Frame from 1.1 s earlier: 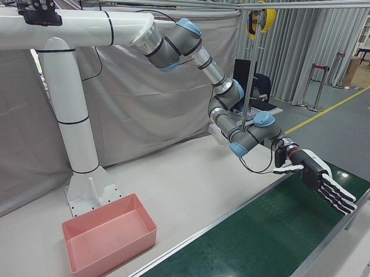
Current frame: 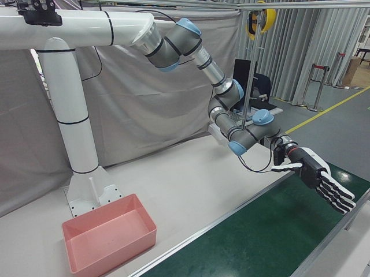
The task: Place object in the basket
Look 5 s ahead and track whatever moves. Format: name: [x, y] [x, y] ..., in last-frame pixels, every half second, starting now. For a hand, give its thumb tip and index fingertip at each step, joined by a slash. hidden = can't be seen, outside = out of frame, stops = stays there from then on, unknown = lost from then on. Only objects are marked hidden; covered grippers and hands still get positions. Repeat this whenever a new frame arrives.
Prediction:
orange drink bottle with yellow cap: hidden hidden hidden hidden hidden hidden hidden hidden hidden [201, 265] [219, 254]
five-fingered robot hand: [272, 168]/[353, 197] [272, 169]/[353, 198] [274, 172]/[354, 201] [275, 175]/[355, 205] [271, 180]/[350, 211] [264, 186]/[343, 218] [257, 192]/[336, 225] [249, 194]/[326, 232] [240, 196]/[316, 239] [233, 198]/[308, 246] [232, 202]/[308, 253]

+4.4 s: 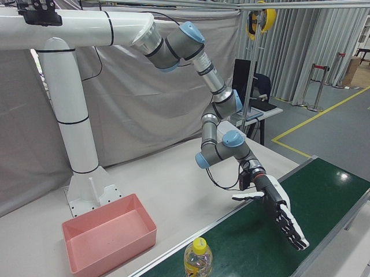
orange drink bottle with yellow cap: [198, 267] [216, 255] [234, 244] [248, 233] [254, 221] [252, 206] [239, 193] [211, 181] [187, 168] [162, 166] [142, 166]
five-fingered robot hand: [233, 197]/[308, 245] [232, 201]/[308, 252] [232, 205]/[308, 259] [233, 202]/[303, 247] [235, 198]/[292, 229] [237, 192]/[274, 205] [229, 181]/[252, 184] [206, 163]/[227, 168] [182, 150]/[197, 154] [157, 149]/[168, 154] [138, 150]/[143, 155]

